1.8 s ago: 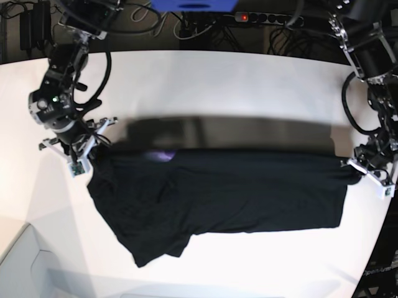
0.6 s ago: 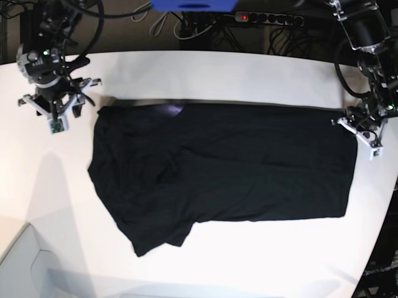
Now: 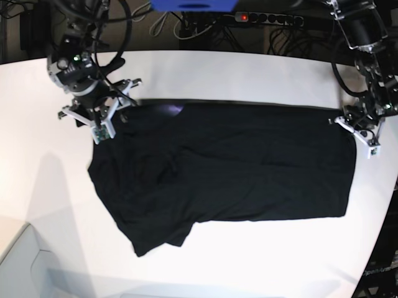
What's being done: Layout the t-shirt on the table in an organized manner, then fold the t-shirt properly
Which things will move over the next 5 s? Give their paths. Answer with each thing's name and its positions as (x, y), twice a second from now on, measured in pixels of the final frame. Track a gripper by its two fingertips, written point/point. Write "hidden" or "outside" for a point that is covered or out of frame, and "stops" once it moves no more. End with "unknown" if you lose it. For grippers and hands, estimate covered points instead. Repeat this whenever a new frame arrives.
robot's left gripper: (343, 131)/(342, 131) (339, 130)/(337, 131) (339, 130)/(337, 131) (338, 131)/(337, 131) (338, 131)/(337, 131) (338, 131)/(337, 131) (339, 131)/(337, 131) (357, 135)/(355, 135) (358, 136)/(356, 136) (373, 161)/(372, 161) (372, 154)/(370, 154)
robot's right gripper: (124, 121)/(105, 128) (141, 122)/(122, 130) (135, 124)/(116, 130) (126, 121)/(108, 126) (130, 124)/(114, 127) (112, 123)/(110, 123) (92, 132)/(91, 132) (83, 127)/(81, 127) (77, 133)/(76, 133) (79, 131)/(77, 131) (80, 119)/(76, 121)

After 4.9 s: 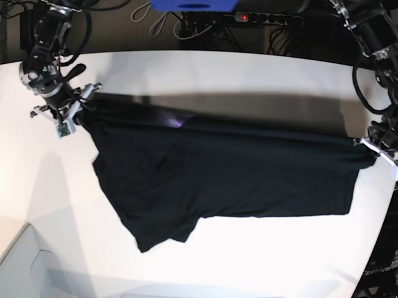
black t-shirt: (213, 172) (220, 166) (227, 159) (217, 153) (202, 143) (199, 136) (197, 134) (194, 133) (191, 131) stops
robot's left gripper: (372, 157)/(371, 157) (371, 151)/(369, 151) (365, 136)/(363, 136) (355, 114)/(353, 114) (337, 104)/(336, 104) (342, 92)/(341, 92) (347, 92)/(334, 94) (373, 123)/(359, 126) (359, 189)/(347, 194) (333, 188)/(322, 192) (334, 197)/(323, 201)
robot's right gripper: (81, 124)/(79, 125) (63, 120)/(46, 125) (106, 115)/(88, 120) (127, 109)/(123, 110) (79, 89)/(76, 90) (79, 87)/(75, 88) (59, 90)/(44, 90) (43, 108)/(29, 107) (69, 178)/(55, 178) (81, 185)/(69, 184) (85, 186)/(71, 185)

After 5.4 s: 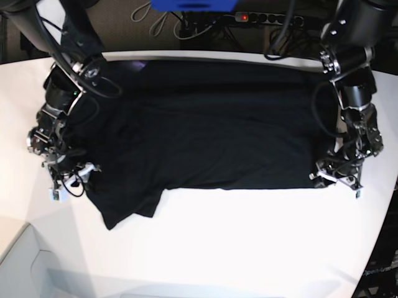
black t-shirt: (191, 131) (191, 131) (191, 131) (189, 129) (186, 123) (182, 113) (180, 103) (182, 95) (182, 90) (184, 88) (191, 95)
robot's left gripper: (327, 184)/(315, 188) (331, 184)/(319, 188) (327, 185)/(315, 189) (316, 186)/(316, 186) (321, 185)/(320, 185) (327, 179)/(326, 180) (330, 160)/(329, 160) (332, 146)/(331, 146) (328, 117)/(326, 117) (328, 112)/(327, 112) (330, 114)/(329, 114)
robot's right gripper: (94, 184)/(80, 183) (95, 184)/(82, 183) (95, 182)/(82, 181) (89, 180)/(87, 180) (68, 174)/(66, 174) (57, 163)/(56, 162) (54, 136)/(53, 136) (52, 119)/(50, 119) (64, 110)/(62, 110) (60, 105)/(58, 106) (90, 87)/(89, 88)

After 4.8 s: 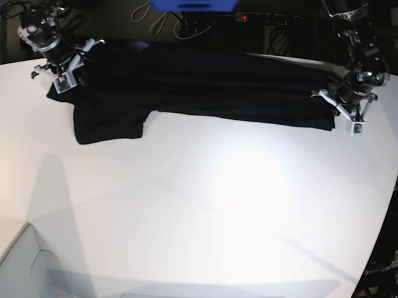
black t-shirt: (188, 87) (195, 107) (192, 105) (188, 100) (192, 105) (196, 108) (193, 102) (190, 101) stops
robot's right gripper: (86, 85)/(85, 86) (87, 116)/(85, 117) (58, 135)/(56, 135) (60, 118)/(58, 119) (75, 108)/(73, 109) (80, 121)/(67, 124) (67, 119)/(51, 126) (67, 147)/(44, 154) (76, 158)/(53, 165) (107, 168)/(86, 174) (102, 166)/(82, 172)

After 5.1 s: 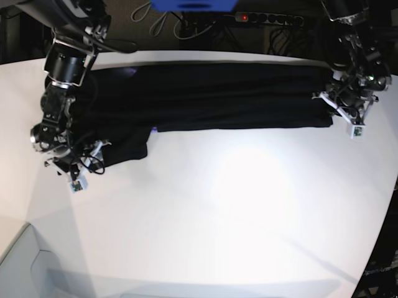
black t-shirt: (190, 101) (185, 104) (188, 101) (190, 101) (190, 102) (190, 102) (191, 102) (190, 102) (196, 108) (210, 120) (207, 123)
robot's left gripper: (334, 115)/(326, 114) (334, 114)/(325, 114) (334, 115)/(325, 114) (334, 114)/(325, 114) (345, 123)/(326, 121) (350, 108)/(332, 108) (339, 94)/(316, 97) (325, 104)/(313, 105) (325, 111)/(322, 111) (342, 142)/(340, 142) (279, 147)/(276, 147)
robot's right gripper: (102, 166)/(84, 171) (79, 178)/(78, 179) (68, 136)/(67, 137) (64, 107)/(63, 108) (70, 109)/(69, 109) (71, 108)/(69, 109) (71, 108)/(70, 109) (71, 109)/(69, 109) (74, 109)/(72, 110) (108, 114)/(107, 114) (124, 116)/(123, 117)

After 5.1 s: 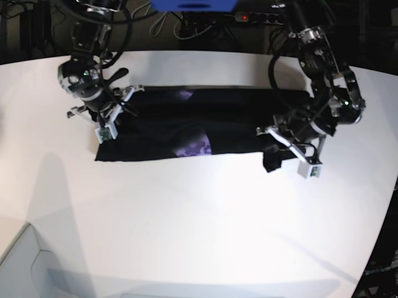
black t-shirt: (205, 123) (196, 124) (197, 124) (197, 124) (198, 123) (198, 123) (198, 123) (200, 124) (198, 124) (192, 125) (191, 127)
robot's left gripper: (270, 148)/(267, 148) (234, 152)/(231, 152) (230, 151)/(219, 150) (280, 157)/(258, 158) (301, 135)/(289, 139) (301, 134)/(289, 138) (301, 132)/(289, 136) (301, 132)/(289, 136) (306, 131)/(293, 134) (298, 124)/(298, 124) (287, 132)/(287, 132)
robot's right gripper: (126, 116)/(124, 117) (127, 116)/(125, 117) (127, 116)/(125, 117) (127, 117)/(125, 117) (123, 117)/(105, 124) (123, 119)/(97, 125) (120, 116)/(95, 119) (130, 122)/(114, 123) (114, 129)/(111, 130) (109, 137)/(106, 137) (135, 143)/(131, 145)

